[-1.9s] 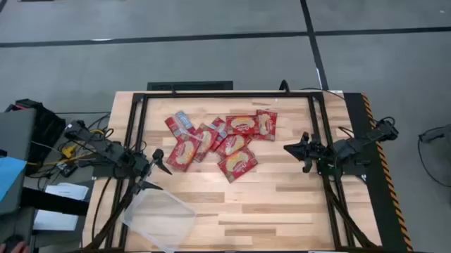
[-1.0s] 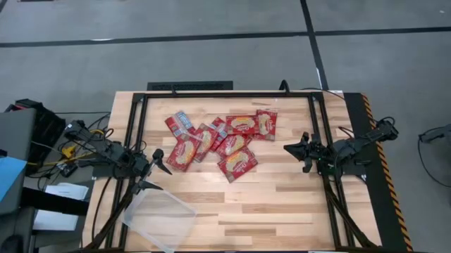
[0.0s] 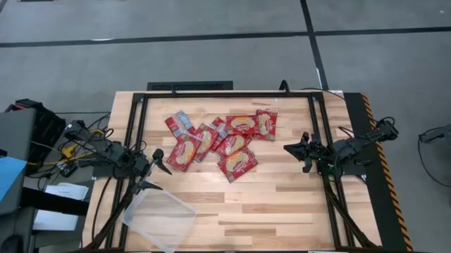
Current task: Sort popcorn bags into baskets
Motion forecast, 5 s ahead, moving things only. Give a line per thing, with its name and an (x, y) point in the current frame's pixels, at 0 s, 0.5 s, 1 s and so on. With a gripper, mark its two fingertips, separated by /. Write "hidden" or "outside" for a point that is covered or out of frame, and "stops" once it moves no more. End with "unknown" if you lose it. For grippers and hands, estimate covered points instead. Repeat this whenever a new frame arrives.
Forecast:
robot's left gripper: (171, 175)/(162, 189) (173, 168)/(165, 182) (169, 135)/(169, 139) (169, 136)/(169, 137) (166, 133)/(168, 133) (163, 130)/(165, 130) (163, 129)/(165, 129) (163, 124)/(157, 126) (168, 135)/(178, 139) (173, 142)/(183, 146) (178, 148)/(186, 150)
robot's right gripper: (284, 147)/(284, 146) (284, 147)/(284, 146) (284, 146)/(284, 145) (284, 145)/(284, 144) (284, 144)/(284, 143) (284, 143)/(284, 143) (286, 139)/(286, 138) (301, 122)/(302, 115) (276, 138)/(281, 129) (261, 152)/(266, 143) (256, 154)/(261, 146)

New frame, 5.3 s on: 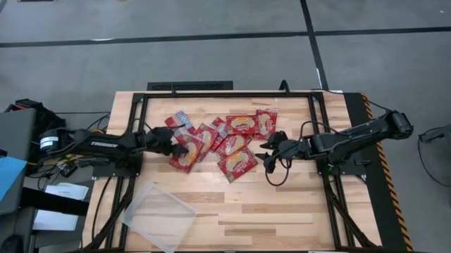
red popcorn bag: (187, 153) (188, 162) (189, 170) (190, 179) (184, 194) (178, 209) (173, 224) stops
robot's left gripper: (179, 154)/(186, 155) (183, 155)/(183, 155) (191, 149)/(191, 149) (187, 173)/(187, 173) (169, 210)/(169, 210) (169, 219)/(169, 219) (169, 218)/(171, 218) (168, 213)/(178, 215) (176, 166)/(184, 165) (186, 134)/(197, 138) (193, 142)/(203, 147)
robot's right gripper: (255, 154)/(260, 146) (255, 151)/(260, 143) (255, 151)/(260, 143) (255, 151)/(261, 143) (255, 149)/(261, 141) (255, 149)/(261, 141) (255, 149)/(261, 141) (254, 148)/(259, 139) (254, 139)/(260, 132) (254, 134)/(261, 127) (254, 135)/(261, 128)

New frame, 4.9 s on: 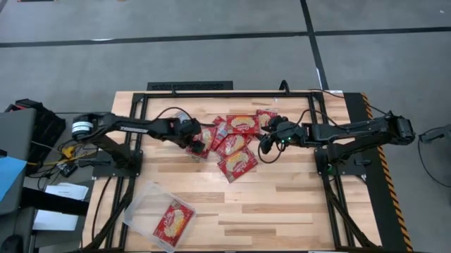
red popcorn bag: (202, 141) (207, 140) (210, 139) (212, 142) (202, 155) (167, 183) (153, 198) (147, 206) (147, 206) (152, 209) (152, 209)
robot's left gripper: (190, 141)/(201, 146) (197, 147)/(207, 152) (201, 147)/(204, 148) (205, 151)/(205, 151) (192, 162)/(192, 162) (156, 190)/(156, 190) (140, 208)/(140, 208) (134, 213)/(134, 213) (134, 211)/(134, 211) (137, 208)/(139, 211) (163, 170)/(169, 171)

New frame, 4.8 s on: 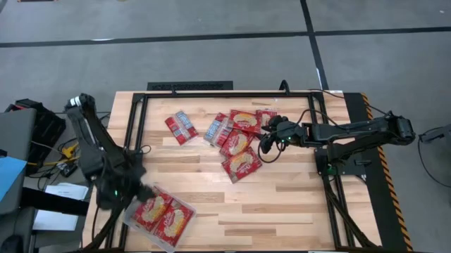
red popcorn bag with blue label: (218, 130) (218, 130) (218, 130) (218, 130) (218, 130) (218, 130) (218, 130) (218, 130) (218, 132) (217, 140) (214, 144)
robot's left gripper: (153, 194)/(158, 197) (161, 142)/(170, 141) (172, 140)/(181, 137) (179, 140)/(187, 136) (184, 136)/(185, 136) (193, 141)/(193, 141) (197, 150)/(197, 150) (173, 128)/(174, 128) (168, 138)/(176, 135) (173, 141)/(180, 136) (174, 140)/(181, 136)
robot's right gripper: (254, 134)/(261, 127) (254, 134)/(261, 127) (255, 134)/(261, 127) (255, 134)/(261, 127) (255, 134)/(261, 127) (255, 134)/(261, 127) (247, 133)/(253, 125) (213, 130)/(214, 127) (206, 133)/(206, 133) (207, 153)/(207, 153) (202, 130)/(202, 130)

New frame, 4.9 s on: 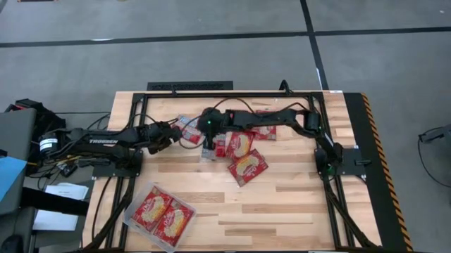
red popcorn bag with blue label: (190, 130) (190, 130) (189, 130) (189, 131) (189, 135) (188, 142) stops
robot's left gripper: (173, 141)/(181, 136) (174, 140)/(181, 135) (173, 140)/(180, 135) (173, 140)/(180, 135) (173, 140)/(180, 135) (173, 141)/(180, 137) (176, 140)/(183, 137) (178, 141)/(185, 138) (180, 142)/(184, 140) (180, 141)/(186, 139) (183, 143)/(190, 141)
robot's right gripper: (201, 131)/(201, 131) (203, 136)/(203, 135) (197, 147)/(197, 147) (197, 130)/(197, 130) (198, 147)/(198, 147) (190, 144)/(190, 144) (197, 134)/(197, 133) (195, 143)/(195, 143) (191, 143)/(191, 142) (201, 141)/(201, 140) (195, 145)/(195, 145)

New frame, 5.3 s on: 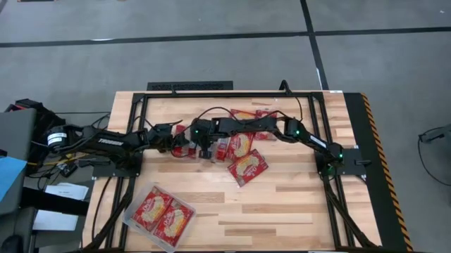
red popcorn bag with blue label: (185, 142) (192, 152) (181, 183) (174, 207) (174, 222) stops
robot's left gripper: (185, 145)/(189, 143) (196, 147)/(196, 147) (180, 184)/(180, 184) (172, 225)/(173, 225) (174, 224)/(174, 224) (172, 222)/(178, 224) (165, 218)/(175, 220) (172, 177)/(180, 177) (190, 143)/(197, 142) (197, 145)/(204, 144) (203, 147)/(210, 146)
robot's right gripper: (199, 144)/(199, 143) (214, 117)/(214, 117) (243, 100)/(244, 99) (258, 98)/(258, 96) (257, 102)/(258, 101) (257, 102)/(257, 102) (255, 104)/(256, 103) (235, 128)/(235, 127) (227, 136)/(227, 135) (224, 145)/(225, 145) (215, 151)/(215, 150)

